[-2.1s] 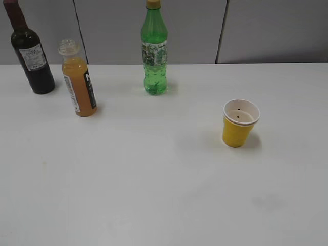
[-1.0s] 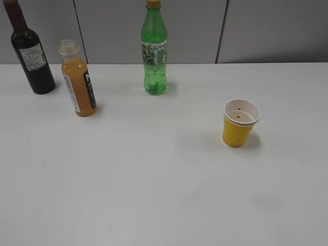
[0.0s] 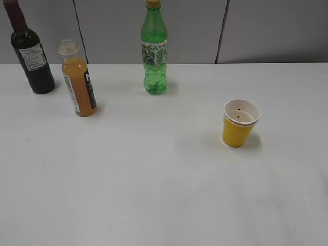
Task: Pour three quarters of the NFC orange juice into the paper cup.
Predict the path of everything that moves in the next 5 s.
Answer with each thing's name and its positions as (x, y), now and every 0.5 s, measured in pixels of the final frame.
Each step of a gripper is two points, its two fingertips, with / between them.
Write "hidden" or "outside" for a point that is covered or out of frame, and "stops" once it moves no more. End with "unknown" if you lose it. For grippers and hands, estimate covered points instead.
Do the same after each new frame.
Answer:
robot's right gripper: outside (302, 98)/outside (266, 125)/(294, 118) (250, 163)/(278, 154) (243, 155)/(271, 146) (236, 142)/(261, 132) (230, 131)/(255, 122) (225, 142)/(249, 133) (211, 138)/(235, 129) (214, 136)/(235, 129) (218, 136)/(235, 131)

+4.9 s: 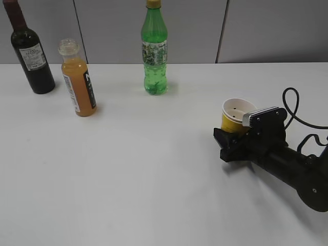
yellow paper cup: (237, 122) (235, 117) (203, 109) (160, 111) (136, 126) (136, 136) (137, 141) stops
robot's right gripper: (218, 135)/(235, 130) (217, 130)/(234, 123) (180, 125)/(191, 111) (134, 128)/(141, 110) (115, 148)/(122, 130) (121, 159)/(127, 141) (121, 165)/(129, 140) (125, 167)/(132, 142) (136, 168)/(141, 143) (163, 167)/(163, 144) (189, 124)/(195, 104)

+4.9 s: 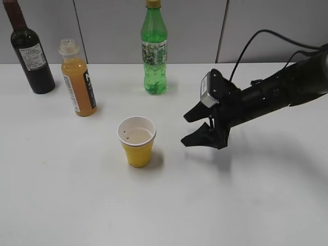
robot's right gripper: (182, 140)/(185, 119) (231, 66)/(250, 48) (295, 49)/(326, 39) (294, 44)/(325, 45) outside outside outside stops

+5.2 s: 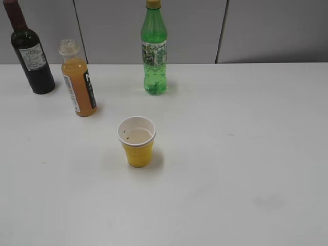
orange juice bottle: (78, 79) (78, 79) (78, 79) (78, 79) (78, 79) (78, 79) (78, 79) (79, 79) (80, 77) (77, 81) (70, 89)
robot's left gripper: outside outside outside outside/(26, 55) (27, 76)/(57, 84) (51, 86)/(77, 94) (62, 82)/(88, 91) (78, 76)/(102, 85) (82, 79)/(104, 86) (84, 76)/(101, 81) (64, 86)/(83, 90)

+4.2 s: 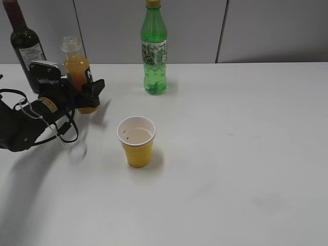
orange juice bottle: (80, 77) (74, 85) (67, 93) (62, 101) (69, 108) (69, 109) (70, 108) (72, 107) (74, 107) (73, 108) (70, 108)
robot's left gripper: (85, 76)/(101, 81) (75, 80)/(92, 84) (59, 90)/(80, 95) (63, 103)/(88, 107) (68, 110)/(94, 115) (65, 106)/(89, 117) (60, 101)/(82, 117) (60, 90)/(78, 108) (62, 90)/(75, 111) (62, 90)/(72, 112) (60, 90)/(67, 113)

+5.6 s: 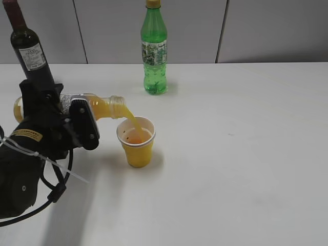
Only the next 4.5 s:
orange juice bottle: (67, 108) (67, 107) (67, 108) (67, 108) (67, 107) (75, 107) (61, 93) (51, 87) (53, 75) (64, 67)
robot's left gripper: (57, 88)/(64, 111) (57, 87)/(64, 109) (57, 87)/(63, 109) (57, 87)/(63, 109) (57, 86)/(63, 108) (67, 88)/(80, 109) (56, 93)/(81, 101) (49, 88)/(73, 93) (46, 77)/(69, 82) (67, 66)/(87, 71)

